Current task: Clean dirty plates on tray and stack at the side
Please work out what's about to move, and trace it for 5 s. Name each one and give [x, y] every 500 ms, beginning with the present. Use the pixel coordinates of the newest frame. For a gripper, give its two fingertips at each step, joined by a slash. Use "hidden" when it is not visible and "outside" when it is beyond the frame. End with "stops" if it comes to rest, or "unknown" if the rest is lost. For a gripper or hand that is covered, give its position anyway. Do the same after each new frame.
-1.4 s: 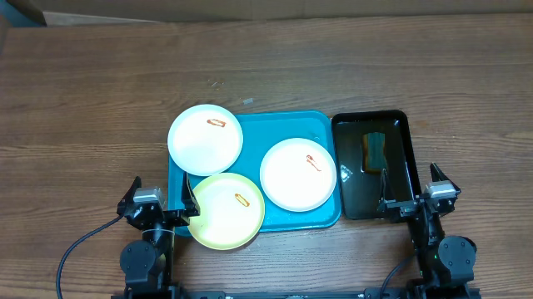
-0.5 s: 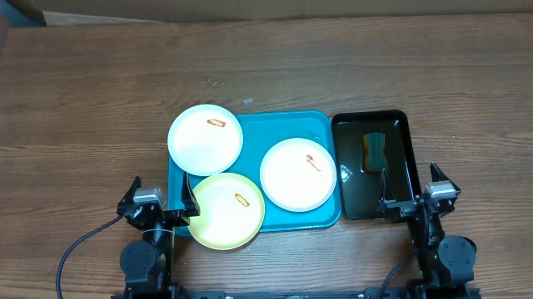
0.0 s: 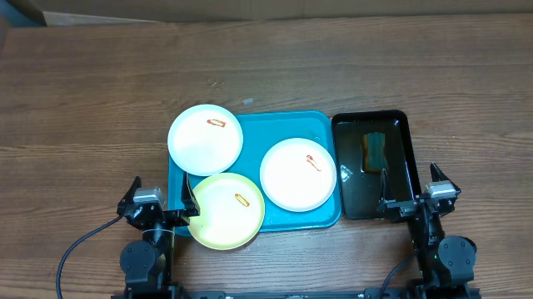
robot's left gripper: [140, 178]/[184, 174] [140, 178]/[184, 174] [140, 178]/[184, 174] [140, 178]/[184, 174] [139, 179]/[182, 173] [131, 173]/[175, 166] [129, 138]/[177, 127] [189, 137]/[204, 131] [221, 153]/[245, 148] [247, 157]/[267, 157] [249, 169]/[262, 169]

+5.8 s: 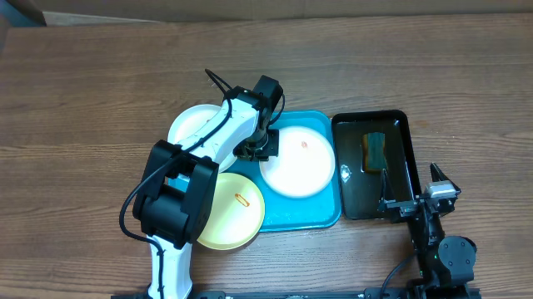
pinkish-white plate: [297, 162] [297, 153] [297, 151] [297, 151] [297, 153] [298, 155] [293, 158] [290, 152] stops
robot's left gripper: [260, 159]/[263, 159] [249, 149]/[265, 148] [268, 171]/[286, 170] [272, 178]/[281, 176] [268, 181]/[281, 177] [266, 177]/[269, 176] [255, 167]/[257, 166] [253, 158]/[254, 158] [249, 155]/[262, 154] [252, 145]/[264, 144] [252, 156]/[264, 156]
robot's right gripper: [384, 172]/[430, 165] [384, 172]/[430, 165] [384, 172]/[430, 165] [384, 172]/[430, 165] [384, 172]/[430, 165] [384, 172]/[430, 165] [384, 172]/[430, 165] [384, 172]/[430, 165] [385, 170]/[432, 163] [398, 152]/[448, 150] [361, 144]/[400, 145]

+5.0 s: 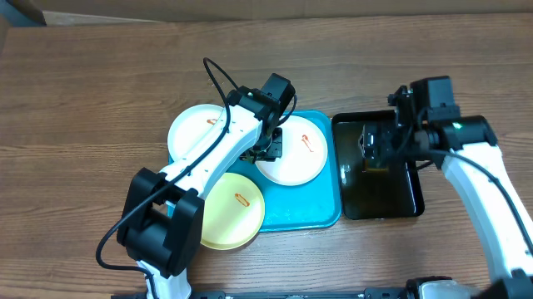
robot's right gripper: [361, 144]/[400, 145] [367, 142]/[399, 147] [367, 162]/[387, 165] [366, 152]/[389, 156] [369, 158]/[383, 160] [366, 152]/[384, 155] [366, 152]/[384, 155] [366, 152]/[383, 155] [365, 151]/[384, 154] [371, 148]/[376, 149] [368, 154]/[386, 157]

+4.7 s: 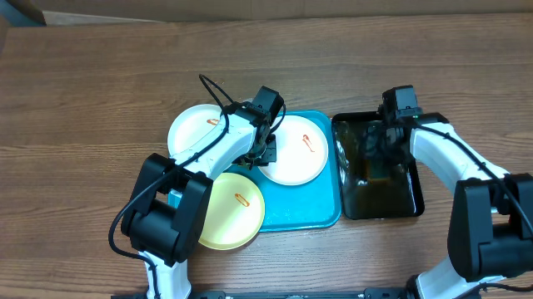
green and yellow sponge: [378, 161] [378, 162] [377, 162] [379, 160] [381, 158] [381, 157] [381, 155] [380, 151] [337, 148] [317, 141] [307, 146]
robot's right gripper: [369, 151]/[381, 153] [367, 157]/[385, 160] [375, 160]/[376, 161] [379, 156]/[379, 156] [379, 153]/[379, 153] [384, 153]/[384, 153] [383, 146]/[383, 146] [381, 143]/[381, 143] [331, 137]/[331, 137] [316, 130]/[316, 130] [319, 138]/[319, 138]

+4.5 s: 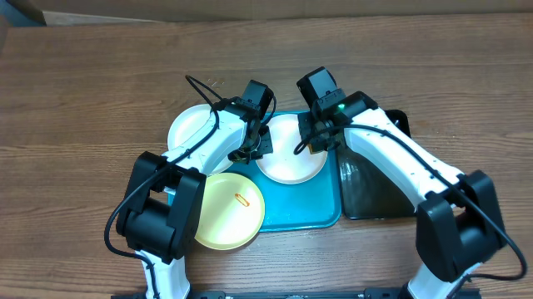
green and yellow sponge: [317, 141] [307, 146] [296, 151] [302, 148] [353, 152] [383, 155] [384, 157] [382, 159] stops
robot's right gripper: [316, 130]/[316, 130] [319, 138]/[319, 138] [301, 146]/[301, 146] [303, 135]/[303, 135] [374, 142]/[374, 142] [373, 149]/[388, 152] [368, 156]/[393, 160] [364, 161]/[390, 166] [378, 173]/[380, 173] [368, 154]/[392, 158] [368, 145]/[390, 148]

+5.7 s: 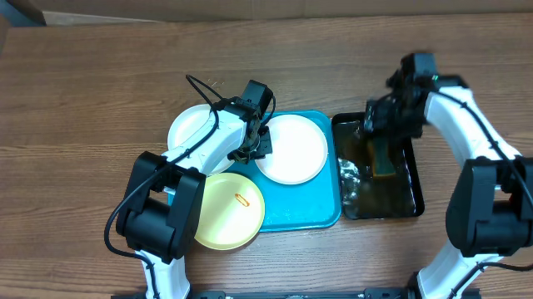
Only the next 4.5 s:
pinkish-white plate: [291, 149] [292, 149] [293, 151] [284, 131] [303, 122] [346, 130] [368, 126] [362, 129] [313, 127] [178, 100]
robot's left gripper: [252, 155]/[258, 154] [254, 156]/[261, 155] [256, 157]/[259, 156] [249, 139]/[250, 139] [251, 93]/[251, 93] [312, 105]/[312, 105] [339, 116]/[339, 116] [337, 117]/[338, 117] [278, 114]/[278, 114] [132, 113]/[132, 113]
robot's right gripper: [365, 123]/[396, 128] [402, 114]/[438, 129] stops

